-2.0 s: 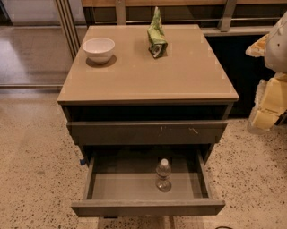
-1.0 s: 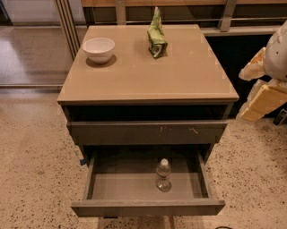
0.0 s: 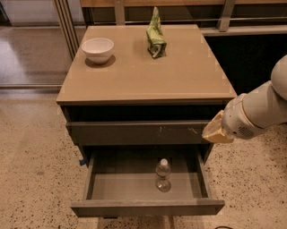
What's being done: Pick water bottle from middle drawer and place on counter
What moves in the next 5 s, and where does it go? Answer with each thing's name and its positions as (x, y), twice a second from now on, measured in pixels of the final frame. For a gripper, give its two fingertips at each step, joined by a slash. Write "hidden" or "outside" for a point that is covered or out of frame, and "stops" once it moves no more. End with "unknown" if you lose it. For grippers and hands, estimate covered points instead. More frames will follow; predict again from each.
robot gripper with yellow fingers: (203, 137)/(203, 132) (199, 147)/(200, 142) (196, 157)/(197, 153) (191, 169)/(192, 164) (187, 178)/(189, 173) (186, 180)/(187, 175) (183, 180)/(185, 176) (175, 192)/(184, 165) (171, 195)/(183, 159) (166, 193)/(177, 157) (160, 191)/(168, 156)

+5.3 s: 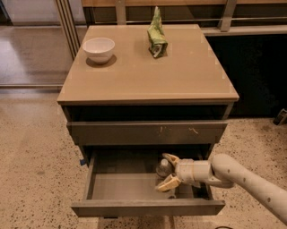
clear plastic water bottle: (164, 175) (163, 176) (162, 177) (163, 171) (167, 155) (169, 143) (168, 141) (172, 101) (171, 87) (169, 75) (165, 64)
robot gripper with yellow fingers: (156, 189)/(163, 155) (156, 183)/(161, 159) (155, 178)/(160, 163) (156, 172)/(162, 157) (159, 156)/(166, 139) (161, 146)/(169, 127) (160, 143)/(168, 124) (163, 100)/(172, 82) (162, 85)/(173, 66) (160, 71)/(170, 54) (156, 59)/(165, 45)

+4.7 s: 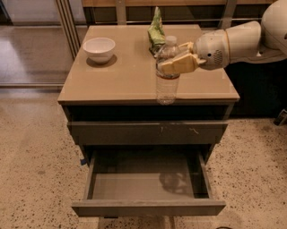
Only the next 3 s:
clear plastic water bottle: (168, 71) (165, 64) (164, 63) stops
robot gripper with yellow fingers: (159, 67)/(169, 51) (155, 59)/(165, 45) (155, 58)/(165, 44) (154, 58)/(164, 44) (153, 58)/(164, 45) (153, 59)/(163, 45) (153, 64)/(164, 46)

